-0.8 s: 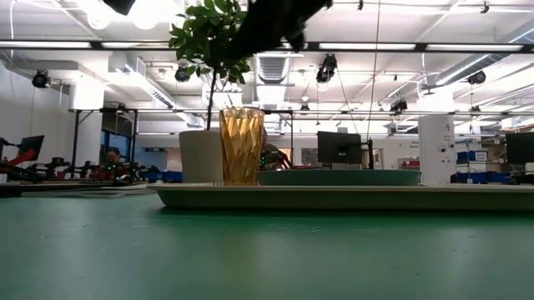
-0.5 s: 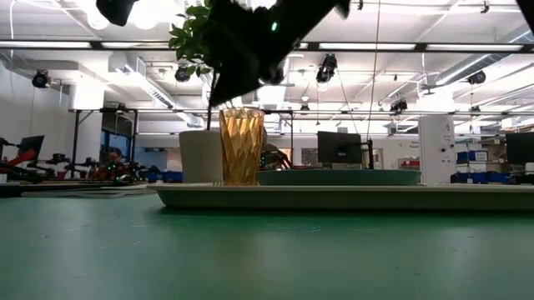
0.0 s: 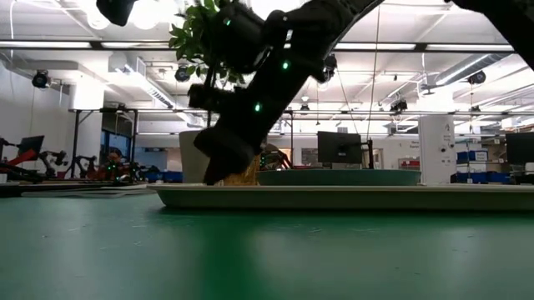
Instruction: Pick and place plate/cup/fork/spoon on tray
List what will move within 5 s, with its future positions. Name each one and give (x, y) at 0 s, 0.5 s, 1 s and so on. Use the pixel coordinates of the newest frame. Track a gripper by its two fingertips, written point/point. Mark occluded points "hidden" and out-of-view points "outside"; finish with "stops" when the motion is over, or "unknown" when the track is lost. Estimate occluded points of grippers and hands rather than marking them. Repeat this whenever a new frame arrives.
right gripper: (204, 185)/(209, 183) (201, 192)/(207, 189) (204, 164)/(209, 163) (225, 156)/(230, 155) (232, 161)/(236, 159) (229, 159)/(233, 157) (208, 172)/(212, 170) (206, 187)/(211, 185) (214, 191)/(219, 188) (229, 174)/(234, 171) (254, 128)/(258, 125)

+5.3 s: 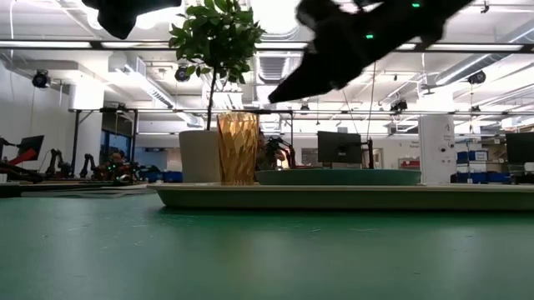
left gripper: (180, 2)/(177, 1) (166, 17)/(162, 11) (152, 32)/(147, 26) (142, 39)/(139, 36) (123, 32)/(120, 29) (121, 31)/(118, 28) (126, 43)/(123, 41) (129, 62)/(124, 57) (131, 82)/(125, 74) (132, 103)/(126, 91) (130, 127)/(128, 105)
right gripper: (270, 101)/(273, 97) (339, 68)/(343, 65) (390, 48)/(394, 45) (416, 34)/(419, 32) (429, 37)/(432, 35) (436, 37)/(442, 32) stops

